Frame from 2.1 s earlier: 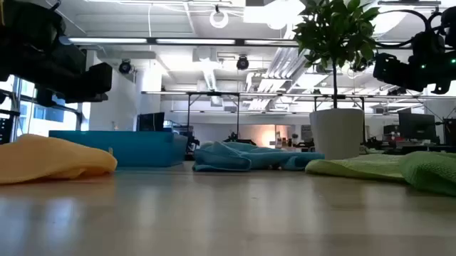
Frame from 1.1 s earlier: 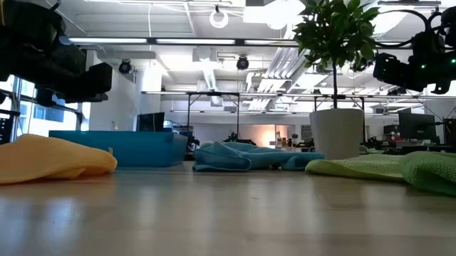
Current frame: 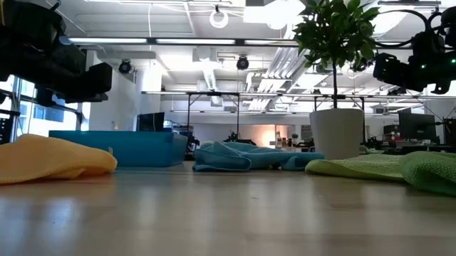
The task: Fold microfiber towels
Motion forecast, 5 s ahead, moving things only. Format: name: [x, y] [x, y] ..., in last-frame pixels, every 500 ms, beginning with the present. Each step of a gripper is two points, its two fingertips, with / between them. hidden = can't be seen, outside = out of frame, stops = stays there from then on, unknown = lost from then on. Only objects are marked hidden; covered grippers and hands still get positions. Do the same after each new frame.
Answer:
robot's right gripper: [378, 78]/[389, 81] [378, 78]/[389, 81] [378, 78]/[389, 81] [378, 78]/[389, 81] [378, 78]/[389, 81] [378, 78]/[389, 81] [375, 76]/[385, 81] [354, 68]/[359, 77] [353, 58]/[349, 68] [352, 60]/[349, 70] [348, 70]/[349, 79]

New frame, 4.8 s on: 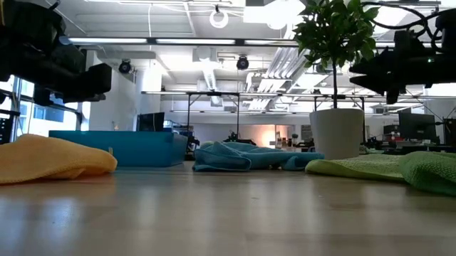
light green microfiber towel: [370, 166] [370, 166] [370, 166] [370, 166] [370, 166] [370, 166] [370, 166] [370, 167] [367, 167] [334, 148] [297, 132]
robot's left gripper: [100, 98]/[105, 97] [125, 61]/[128, 58] [140, 28]/[141, 25] [184, 36]/[185, 34] [206, 62]/[207, 60] [214, 90]/[214, 89] [215, 89]/[215, 88] [214, 87]/[214, 85] [214, 85]/[213, 84] [209, 85]/[207, 82] [214, 65]/[210, 63]
robot's right gripper: [348, 72]/[349, 81] [349, 61]/[349, 71] [350, 37]/[349, 47] [330, 39]/[329, 48] [311, 73]/[311, 81] [312, 104]/[309, 111] [325, 142]/[325, 150] [341, 177]/[348, 175] [344, 175]/[345, 175] [320, 124]/[320, 124] [268, 65]/[268, 65]

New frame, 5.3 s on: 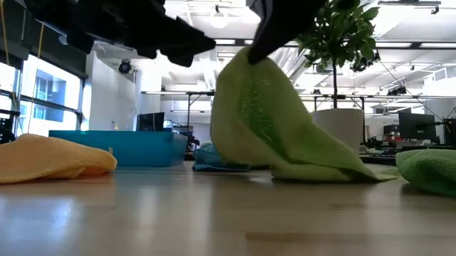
light green microfiber towel: [276, 129] [264, 131] [242, 119] [234, 113] [236, 112] [236, 112] [230, 123] [224, 134] [220, 142] [222, 141] [225, 140]
robot's left gripper: [217, 47]/[208, 41] [225, 45]/[217, 38] [232, 56]/[223, 49] [215, 65]/[201, 54] [207, 89]/[201, 83] [205, 98]/[205, 98] [173, 141]/[173, 141] [168, 148]/[168, 148] [172, 146]/[172, 146] [180, 141]/[180, 141] [182, 140]/[182, 140]
robot's right gripper: [247, 62]/[247, 62] [232, 58]/[232, 58] [236, 42]/[236, 42] [250, 32]/[250, 32] [261, 40]/[261, 40] [269, 48]/[268, 48] [273, 134]/[272, 130] [280, 136]/[279, 131] [266, 102]/[267, 105] [255, 113]/[255, 116] [262, 121]/[262, 126]

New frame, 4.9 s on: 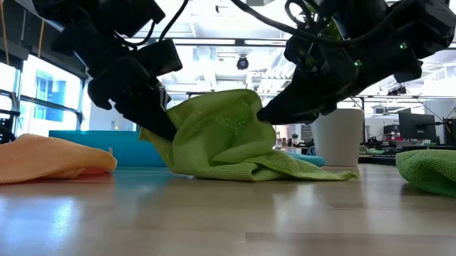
light green microfiber towel: [224, 141] [229, 138] [233, 135] [236, 130] [235, 118] [235, 104] [236, 90] [233, 86] [231, 92] [225, 94] [226, 94]
robot's left gripper: [182, 140]/[182, 140] [189, 134]/[189, 134] [210, 106]/[210, 106] [209, 95]/[209, 95] [221, 58]/[221, 58] [218, 42]/[218, 42] [218, 31]/[218, 31] [222, 20]/[222, 20] [223, 16]/[223, 16] stops
robot's right gripper: [259, 117]/[258, 122] [271, 124]/[272, 130] [261, 144]/[264, 149] [254, 145]/[259, 148] [244, 117]/[250, 121] [240, 80]/[245, 86] [246, 44]/[252, 50] [243, 68]/[250, 75] [246, 79]/[253, 84] [240, 69]/[242, 74] [210, 98]/[217, 103]

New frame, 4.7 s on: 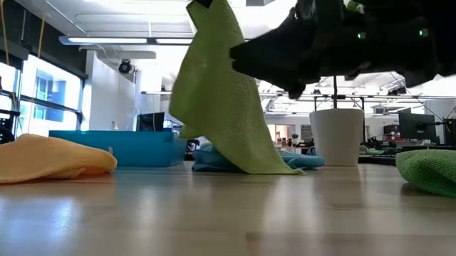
light green microfiber towel: [223, 95] [227, 94] [226, 93] [226, 92] [226, 92] [226, 91] [226, 93] [229, 93] [230, 89] [232, 84] [230, 93]
robot's left gripper: [223, 16]/[223, 16] [224, 9]/[224, 9] [224, 7]/[224, 7] [224, 7]/[224, 7] [225, 6]/[225, 6] [224, 7]/[224, 7] [210, 19]/[210, 19] [171, 34]/[171, 34] [176, 46]/[176, 46] [184, 29]/[184, 29] [157, 57]/[157, 57]
robot's right gripper: [230, 53]/[232, 64] [217, 118]/[225, 118] [212, 99]/[219, 101] [200, 81]/[208, 86] [196, 77]/[204, 85] [201, 81]/[201, 82] [234, 49]/[234, 49] [290, 15]/[290, 15] [299, 28]/[299, 28] [288, 19]/[288, 19] [316, 72]/[316, 72]

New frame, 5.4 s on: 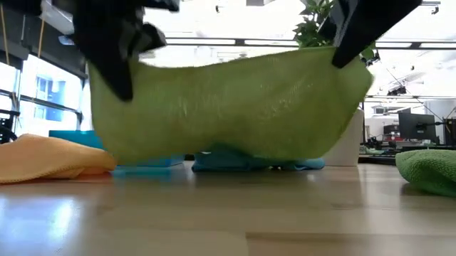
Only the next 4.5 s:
light green microfiber towel: [228, 108] [250, 120] [242, 142] [232, 157] [228, 163] [225, 165] [221, 167] [222, 168] [228, 170] [234, 169]
robot's left gripper: [135, 106]/[135, 106] [85, 108]/[85, 108] [110, 118]/[110, 118] [126, 147]/[126, 147] [141, 147]/[141, 147] [150, 147]/[150, 147] [152, 148]/[151, 148] [162, 150]/[160, 151] [165, 139]/[160, 144] [162, 150]/[154, 151]
robot's right gripper: [337, 66]/[337, 66] [398, 59]/[398, 59] [368, 86]/[368, 86] [331, 145]/[331, 145] [331, 154]/[331, 154] [328, 155]/[326, 155] [325, 150]/[317, 150] [319, 164]/[312, 163] [330, 179]/[323, 177] [330, 165]/[324, 158]

